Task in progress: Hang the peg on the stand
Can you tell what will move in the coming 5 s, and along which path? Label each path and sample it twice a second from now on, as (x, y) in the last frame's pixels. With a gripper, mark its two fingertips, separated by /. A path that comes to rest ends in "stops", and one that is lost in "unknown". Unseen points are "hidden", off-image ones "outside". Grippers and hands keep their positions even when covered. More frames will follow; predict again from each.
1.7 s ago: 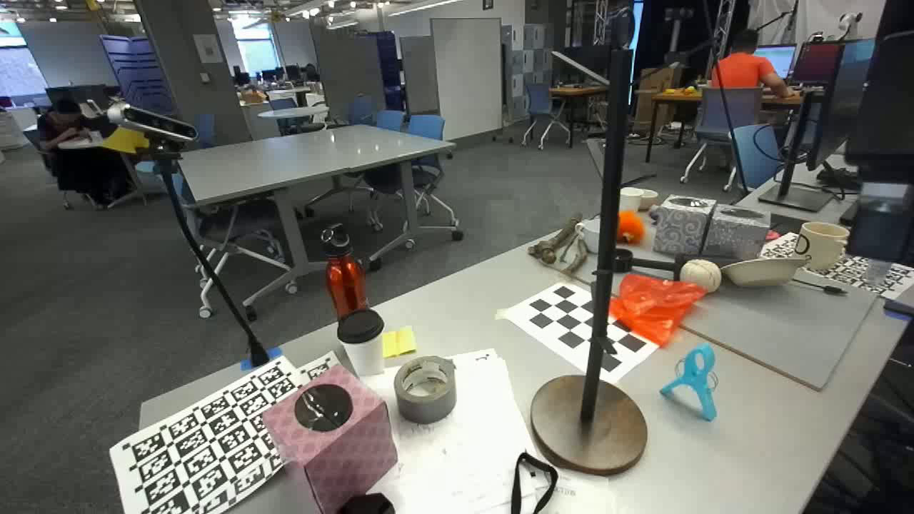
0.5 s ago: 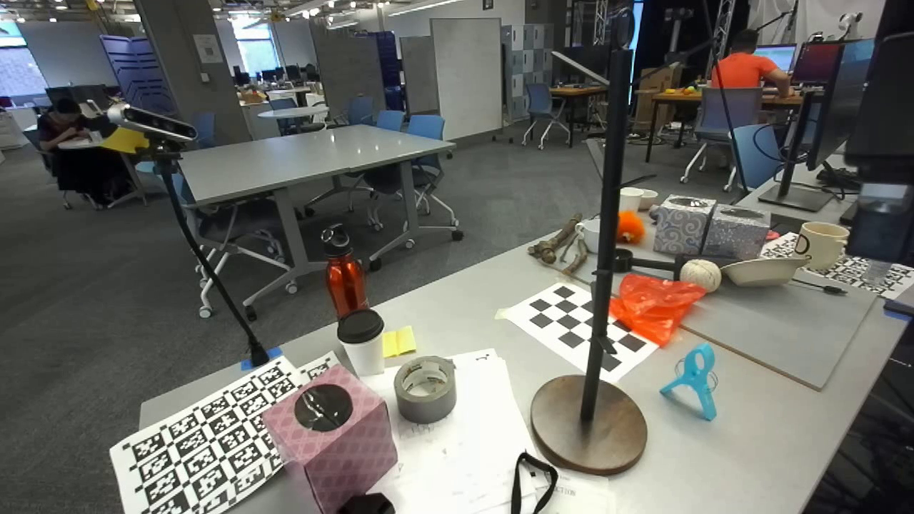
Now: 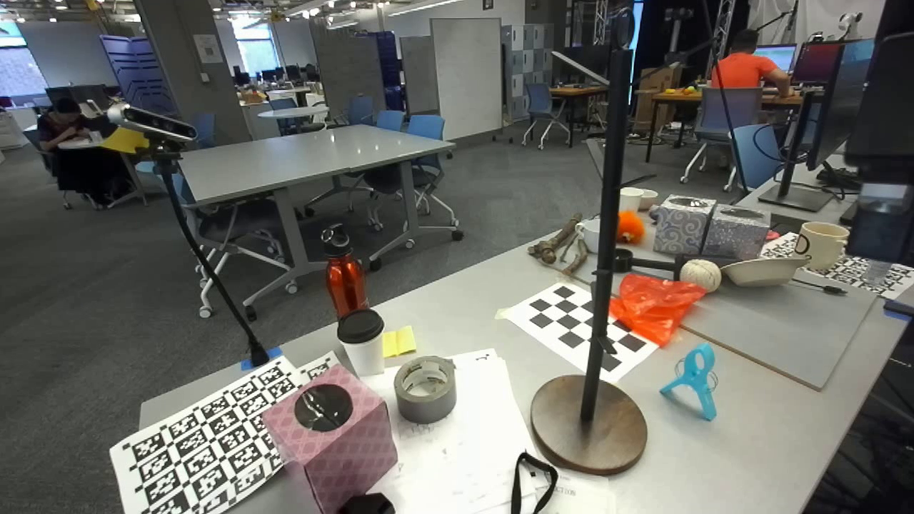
gripper: outside/(875, 259) outside/(873, 259) outside/(877, 279) (893, 258)/(842, 289) (875, 261)/(822, 290) (873, 279)/(820, 309) (867, 319)/(815, 349) (856, 345)/(813, 377) (816, 340)/(777, 369) stops

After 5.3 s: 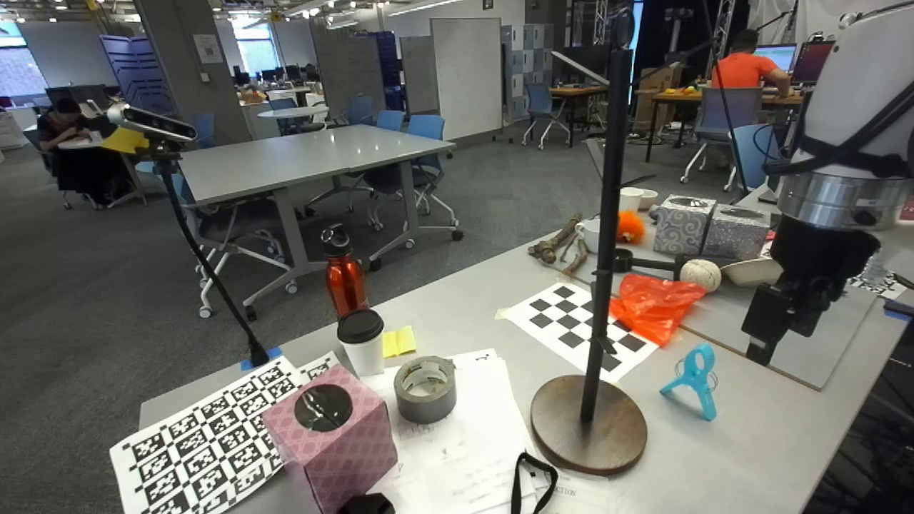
gripper: (798, 332)/(759, 359) (793, 319)/(752, 344) (787, 303)/(747, 329) (769, 304)/(733, 327) (749, 312)/(715, 328) (743, 319)/(708, 331) (742, 317)/(706, 330) (743, 325)/(710, 343) (734, 330)/(703, 350) (722, 334)/(691, 355) (721, 334)/(690, 355)

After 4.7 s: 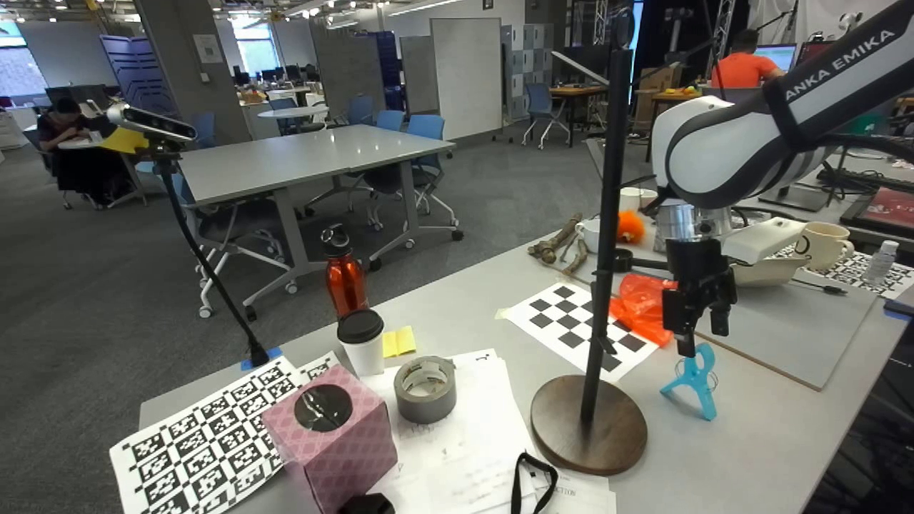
blue plastic peg: (694, 380) (694, 380) (694, 380) (694, 380) (694, 380) (694, 380) (694, 378) (695, 374) (695, 368) (694, 343) (694, 309)
gripper: (721, 334)/(690, 355) (720, 334)/(690, 355) (720, 334)/(690, 355) (722, 336)/(692, 356) (722, 345)/(692, 366) (717, 348)/(687, 369) (709, 358)/(687, 373) (700, 362)/(692, 368) (702, 355)/(693, 361) (700, 334)/(690, 340) (700, 299)/(690, 305)

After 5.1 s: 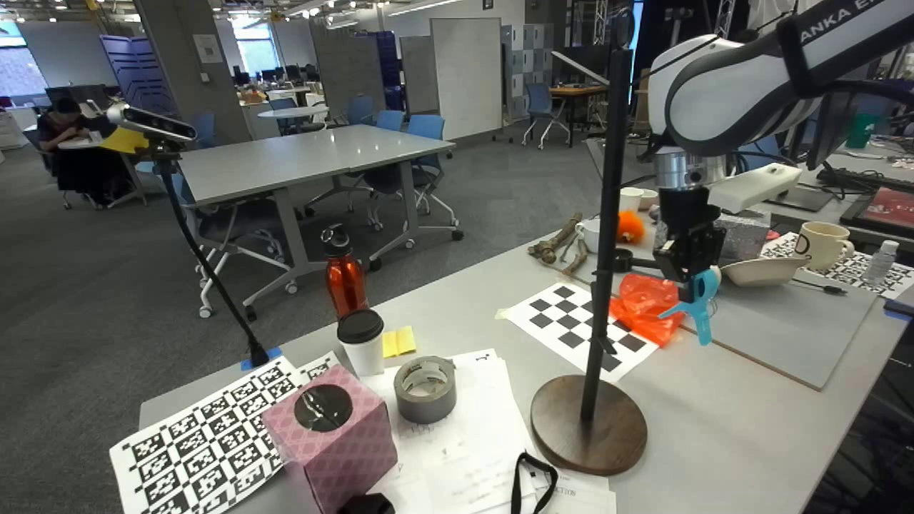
blue plastic peg: (694, 304) (697, 288) (699, 273) (699, 258) (686, 247) (674, 237) (670, 237) (665, 239) (661, 240) (661, 240) (670, 236)
gripper: (699, 295)/(689, 301) (705, 273)/(695, 279) (716, 254)/(707, 261) (699, 245)/(690, 251) (679, 232)/(670, 239) (678, 224)/(670, 231) (673, 225)/(664, 232) stops

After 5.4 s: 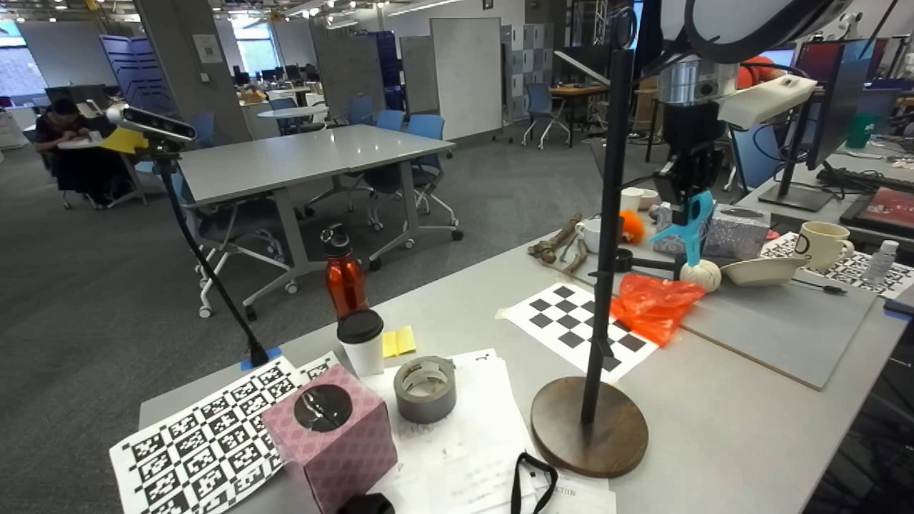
blue plastic peg: (688, 228) (664, 223) (648, 220) (632, 218) (619, 218) (610, 220) (605, 221) (609, 222) (617, 223) stops
gripper: (692, 216)/(683, 222) (672, 211)/(662, 216) (655, 209)/(645, 212) (640, 207)/(629, 210) (622, 205)/(611, 208) (612, 210)/(602, 212) (610, 211)/(599, 214) (617, 212)/(606, 216) (624, 211)/(613, 215) stops

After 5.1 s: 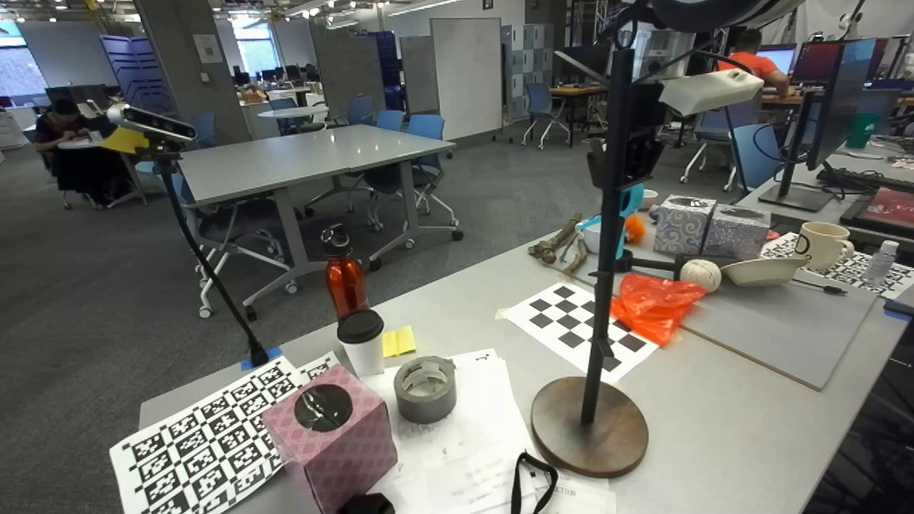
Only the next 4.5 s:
blue plastic peg: (615, 220) (614, 224) (615, 231) (613, 236) (612, 238) (613, 240) stops
gripper: (621, 208)/(610, 212) (616, 212)/(606, 217) (622, 220)/(612, 225) (618, 227)/(607, 230) stops

